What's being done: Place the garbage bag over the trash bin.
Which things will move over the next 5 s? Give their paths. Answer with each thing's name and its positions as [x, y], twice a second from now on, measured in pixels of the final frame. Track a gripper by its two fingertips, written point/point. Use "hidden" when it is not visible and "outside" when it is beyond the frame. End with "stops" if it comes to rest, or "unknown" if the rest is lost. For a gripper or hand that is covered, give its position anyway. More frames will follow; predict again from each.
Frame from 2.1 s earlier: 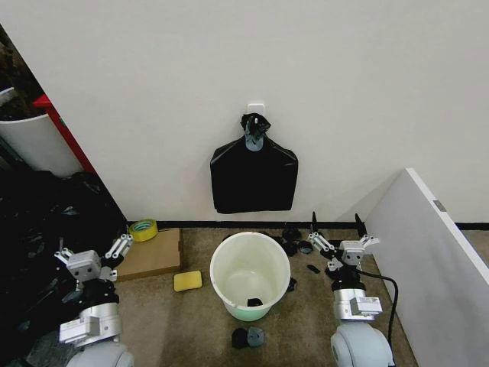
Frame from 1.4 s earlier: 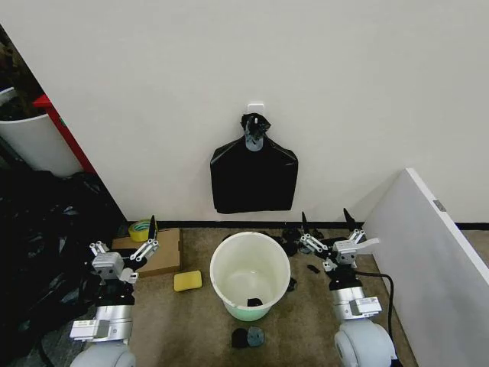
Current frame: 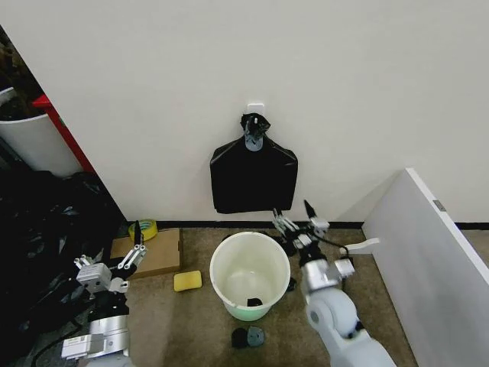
black garbage bag: [254, 174] [254, 174] [254, 174] [254, 174] [254, 174] [254, 174] [251, 174] [252, 179] [252, 191] [253, 192] [254, 186]
robot's left gripper: [93, 231]/[135, 224] [91, 234]/[133, 226] [89, 236]/[132, 227] [89, 237]/[131, 228] [87, 239]/[130, 229] [85, 239]/[128, 229] [81, 237]/[125, 226] [77, 234]/[122, 222] stops
robot's right gripper: [302, 200]/[276, 199] [272, 166]/[259, 159] [259, 153]/[248, 143] [259, 146]/[251, 139] [255, 140]/[253, 139] [257, 149]/[257, 149] [247, 190]/[247, 190] [242, 233]/[242, 233] [244, 270]/[244, 270] [248, 281]/[248, 282] [261, 228]/[252, 234]

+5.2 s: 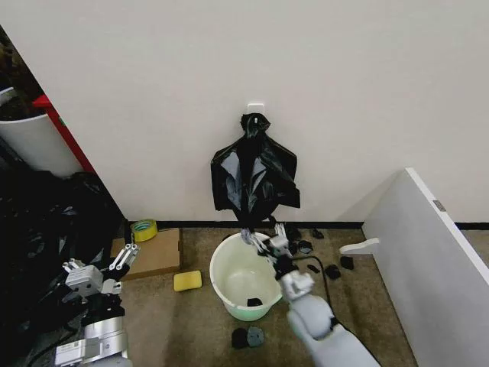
robot's left gripper: [80, 234]/[124, 223] [78, 237]/[121, 225] [79, 238]/[123, 226] [78, 238]/[122, 226] [78, 238]/[121, 226] [83, 233]/[126, 223] [135, 194]/[169, 202] [178, 182]/[202, 193] [209, 189]/[231, 199] [220, 189]/[231, 195] [221, 193]/[222, 193]
robot's right gripper: [264, 211]/[247, 218] [267, 195]/[246, 201] [262, 200]/[246, 205] [263, 205]/[248, 209] [266, 204]/[254, 208] [264, 201]/[264, 201] [254, 197]/[254, 197] [237, 192]/[237, 192] [236, 191]/[236, 191] [237, 192]/[237, 192] [240, 192]/[240, 192]

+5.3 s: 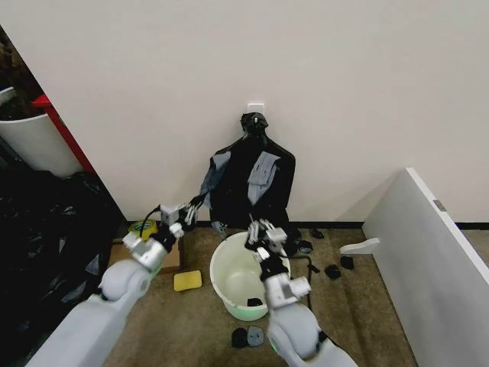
black garbage bag: [248, 192] [251, 216] [255, 240] [259, 248] [260, 248] [255, 242] [249, 235] [250, 236] [252, 239] [256, 243] [258, 251]
robot's left gripper: [204, 194]/[204, 194] [203, 222]/[203, 222] [211, 256]/[212, 256] [218, 274]/[218, 274] [226, 299]/[226, 300] [211, 236]/[211, 236] [213, 228]/[213, 228] [219, 233]/[219, 233] [217, 237]/[218, 237] [240, 254]/[240, 254] [239, 268]/[239, 269]
robot's right gripper: [251, 204]/[251, 204] [261, 250]/[261, 250] [269, 291]/[269, 291] [276, 279]/[276, 279] [277, 258]/[277, 258] [280, 238]/[280, 238] [283, 232]/[282, 232] [284, 227]/[284, 227] [290, 233]/[289, 233] [288, 237]/[288, 237] [288, 255]/[288, 255]

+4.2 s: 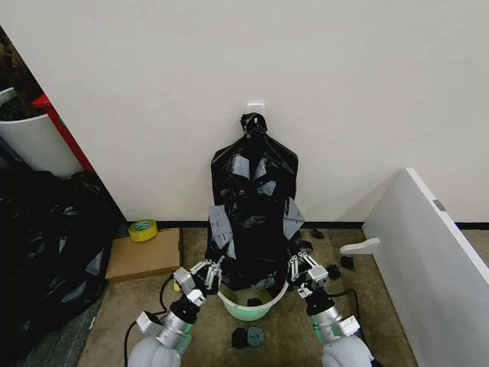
black garbage bag: [253, 241] [258, 245] [259, 255] [253, 266] [252, 274] [253, 278] [249, 283] [247, 288] [243, 290] [239, 291] [238, 292]
robot's left gripper: [227, 245]/[227, 245] [244, 259]/[244, 259] [226, 266]/[226, 266] [199, 272]/[199, 272] [210, 290]/[210, 290] [206, 295]/[206, 295] [196, 292]/[196, 292] [200, 298]/[200, 298] [196, 295]/[196, 295] [176, 292]/[191, 297] [154, 287]/[185, 300]
robot's right gripper: [286, 237]/[286, 237] [291, 238]/[291, 238] [289, 262]/[289, 262] [289, 295]/[289, 295] [290, 305]/[290, 305] [289, 309]/[289, 309] [292, 304]/[292, 304] [292, 310]/[292, 310] [295, 305]/[295, 306] [299, 305]/[285, 318] [301, 304]/[283, 337]

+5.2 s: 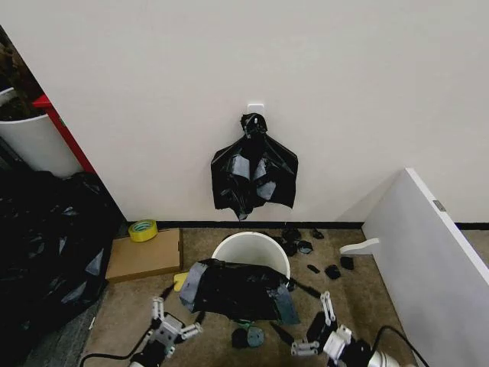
black garbage bag: [238, 291] [238, 291] [238, 291] [238, 291] [235, 289] [235, 285] [242, 279] [243, 272] stops
pale green trash bin: [250, 276] [250, 276] [250, 276] [250, 276] [250, 276] [256, 280] [266, 284] stops
robot's left gripper: [176, 284]/[205, 303] [188, 258]/[220, 276] [167, 229]/[203, 235] [108, 218]/[148, 212] [106, 220]/[146, 214] [106, 221]/[146, 214] [117, 222]/[155, 216] [107, 225]/[146, 217] [116, 231]/[155, 224] [126, 234]/[165, 228] [134, 241]/[170, 234]
robot's right gripper: [294, 286]/[273, 323] [296, 232]/[271, 253] [279, 226]/[260, 243] [264, 231]/[254, 244] [262, 239]/[260, 241] [286, 257]/[286, 258] [304, 276]/[303, 276] [304, 276]/[294, 273] [312, 248]/[285, 244] [299, 243]/[266, 247] [276, 249]/[244, 255]

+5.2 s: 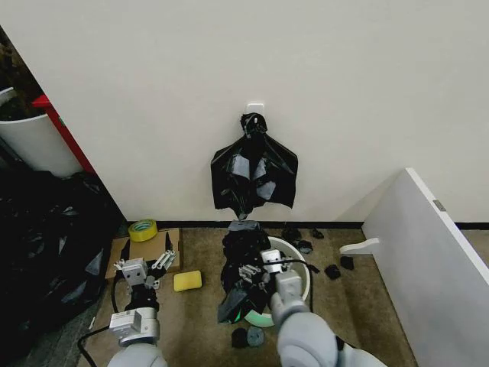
black garbage bag: [244, 271] [246, 272] [248, 272] [253, 272] [254, 273] [254, 272] [254, 272] [253, 272] [250, 268] [247, 261] [251, 258]
pale green trash bin: [268, 281] [268, 281] [268, 281] [267, 281] [268, 281] [268, 281] [268, 281] [266, 282] [257, 286] [246, 290] [244, 288]
robot's left gripper: [129, 242]/[165, 235] [123, 243]/[160, 235] [141, 247]/[175, 242] [180, 249]/[208, 251] [213, 258]/[238, 259] [222, 258]/[247, 261] [226, 261]/[252, 264] [234, 266]/[248, 268] [227, 270]/[227, 270] [208, 269]/[209, 269] [211, 251]/[211, 251]
robot's right gripper: [270, 249]/[242, 256] [262, 256]/[250, 259] [270, 262]/[269, 262] [285, 260]/[285, 260] [287, 260]/[287, 260] [285, 261]/[285, 261] [284, 262]/[284, 262] [283, 262]/[283, 262] [279, 252]/[278, 252] [291, 240]/[291, 240] [299, 256]/[299, 256]

